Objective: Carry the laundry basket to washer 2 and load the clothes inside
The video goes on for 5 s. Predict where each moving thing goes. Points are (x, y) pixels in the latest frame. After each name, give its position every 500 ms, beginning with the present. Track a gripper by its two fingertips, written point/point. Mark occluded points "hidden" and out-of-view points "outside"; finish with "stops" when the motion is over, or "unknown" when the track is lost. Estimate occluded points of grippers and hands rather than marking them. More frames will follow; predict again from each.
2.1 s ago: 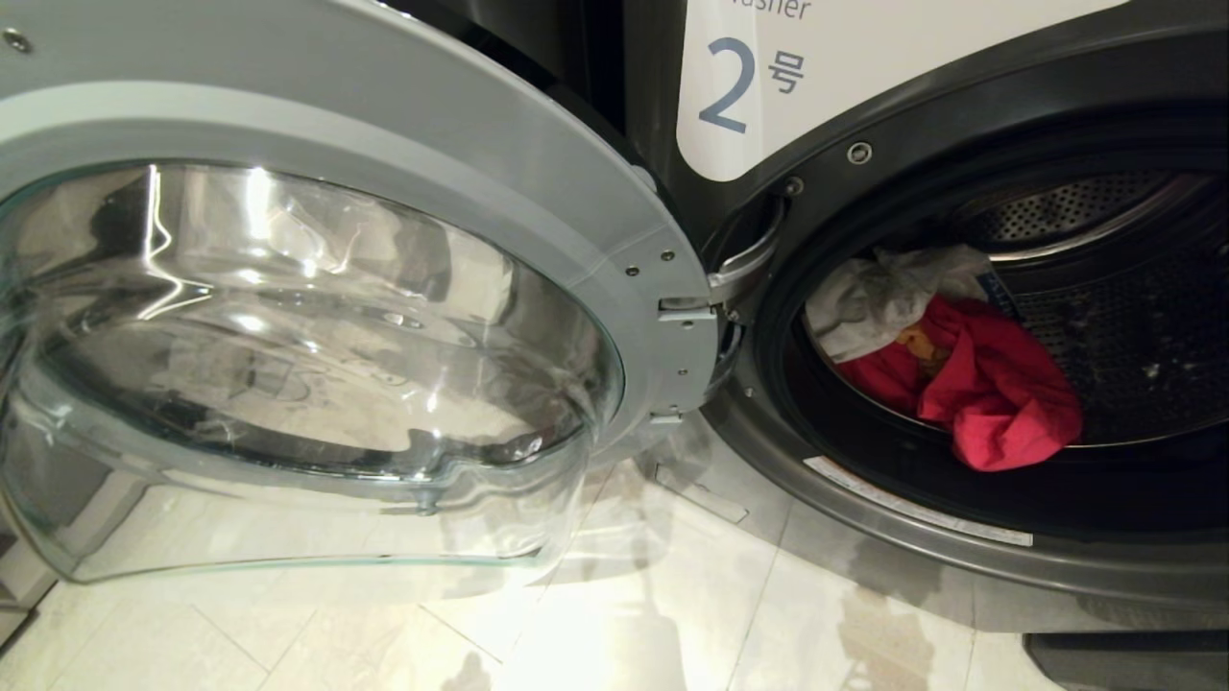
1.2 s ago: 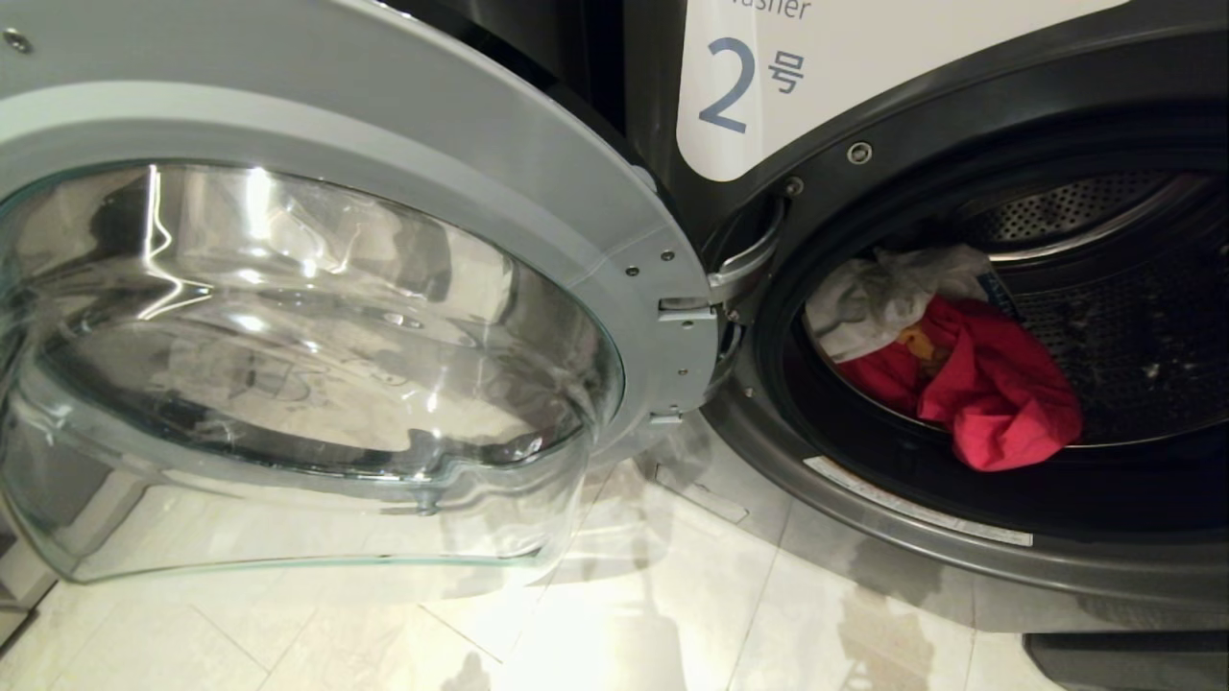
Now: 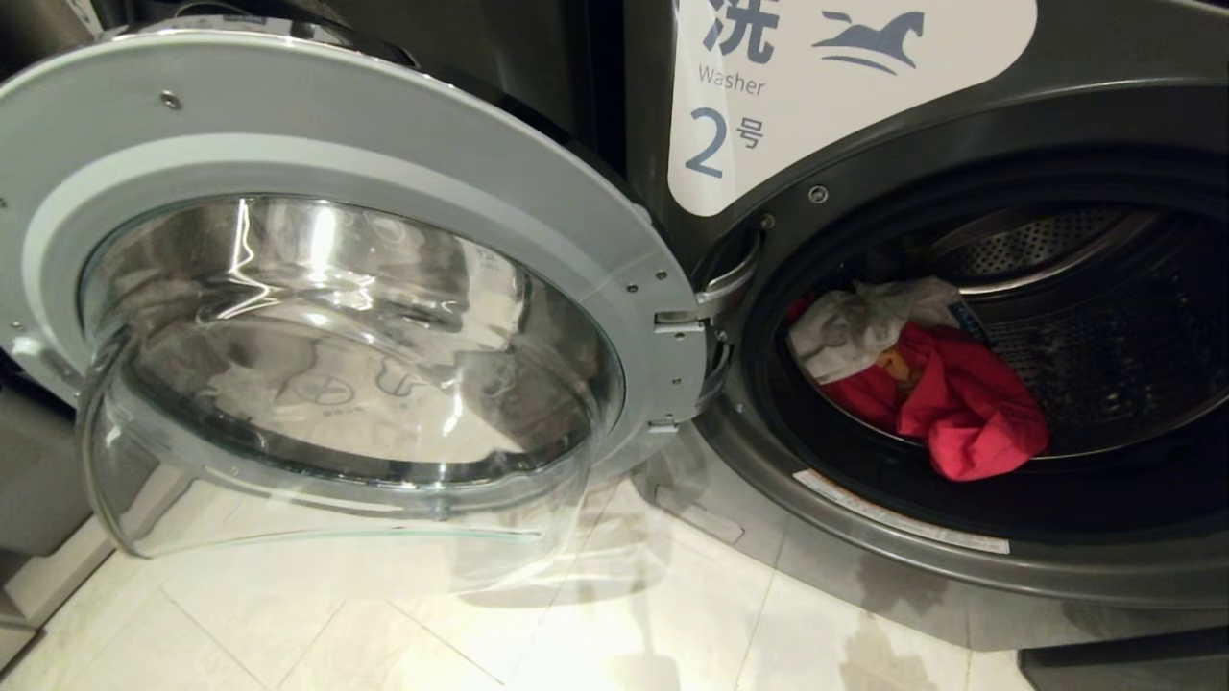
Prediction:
round glass washer door: (346, 305) (370, 346) (215, 434) (180, 470) (182, 470) (205, 449) (235, 415) (264, 382) (286, 357) stops
robot's left gripper: outside outside outside outside outside outside outside outside outside outside (28, 148)/(32, 147)

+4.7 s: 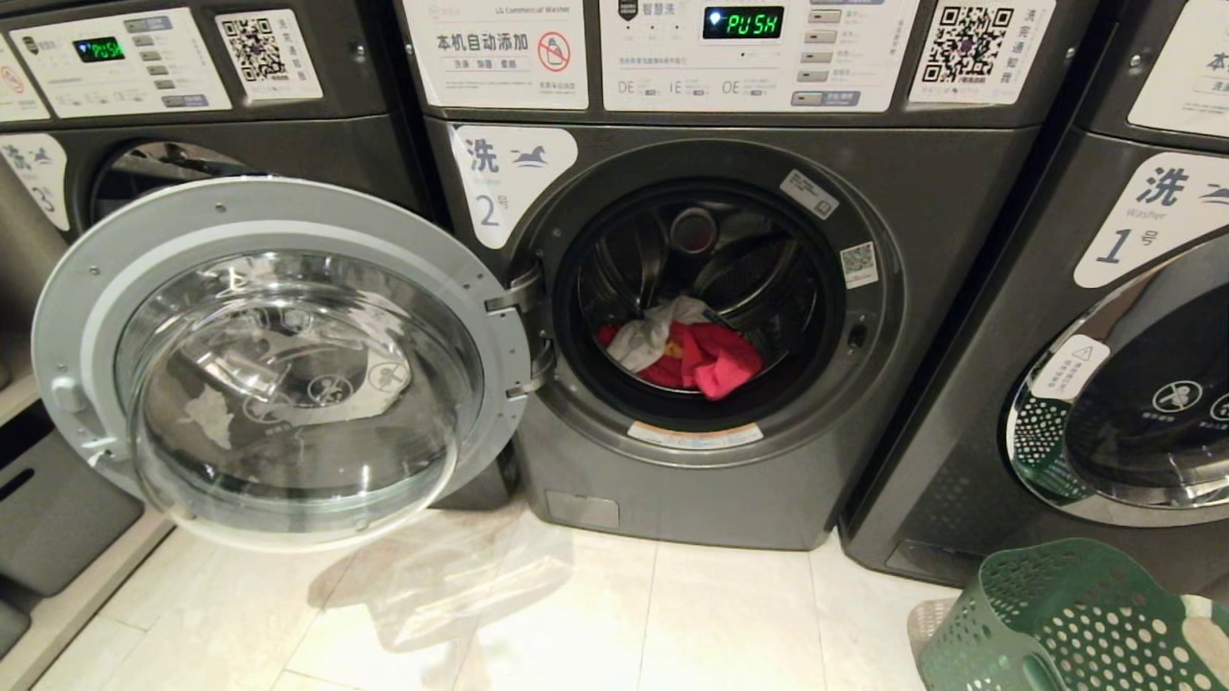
round glass washer door: (284, 355) (282, 353) (284, 355) (281, 383) (412, 438) (630, 395) (704, 327) (703, 308) stops
robot's left gripper: outside (72, 163)/(76, 163) (149, 228)/(152, 228) (190, 238)/(192, 237) (248, 281)/(251, 280) (359, 404)/(360, 405) (299, 256)/(303, 255) (43, 294)/(47, 294) outside stops
robot's right gripper: outside outside outside outside outside outside outside (1093, 514)/(1096, 512) (858, 424)/(860, 423) (848, 373)/(850, 372) (865, 346)/(867, 346)

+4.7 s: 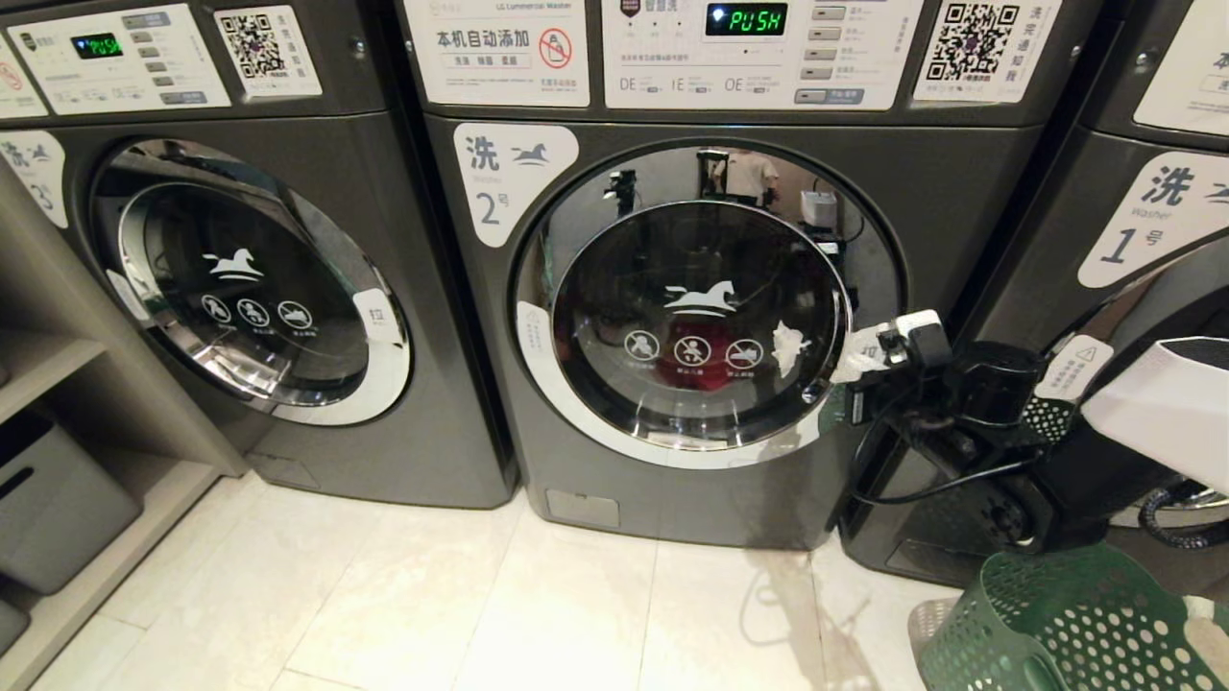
round glass washer door: (703, 307) (702, 304) (701, 301) (701, 299) (701, 299) (701, 299) (704, 309) (710, 332) (714, 349) (718, 365) (718, 365)
robot's right gripper: (851, 359)/(854, 358) (871, 341)/(874, 340) (867, 328)/(870, 327) (890, 337)/(893, 336) (992, 406)/(995, 405) (1102, 510)/(1106, 508) (1149, 523)/(1154, 521) (1133, 484)/(1137, 481) (1071, 267)/(1075, 265) (920, 126)/(923, 124) (861, 87)/(865, 86)

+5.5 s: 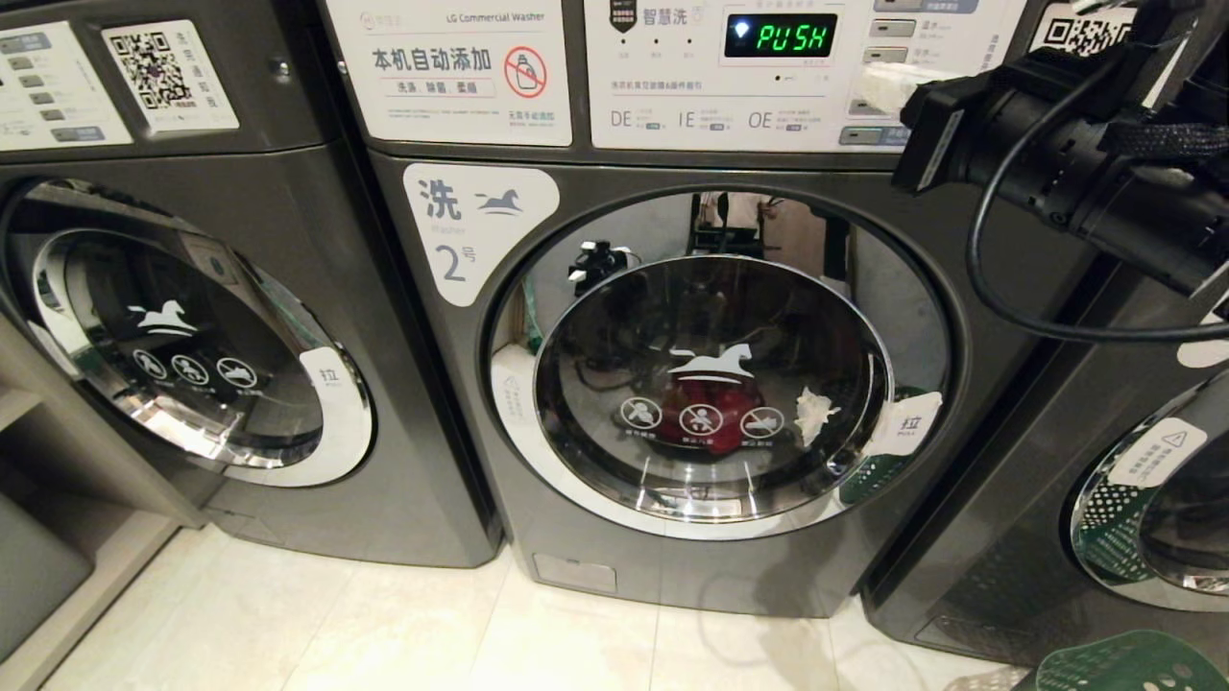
robot's right gripper: (868, 73)/(872, 72) (890, 80)/(894, 79) (908, 78)/(912, 77) (915, 123)/(919, 122) (889, 145)/(893, 144) (868, 128)/(871, 127) (862, 130)/(866, 129) (884, 230)/(887, 228) (994, 474)/(997, 473) outside outside

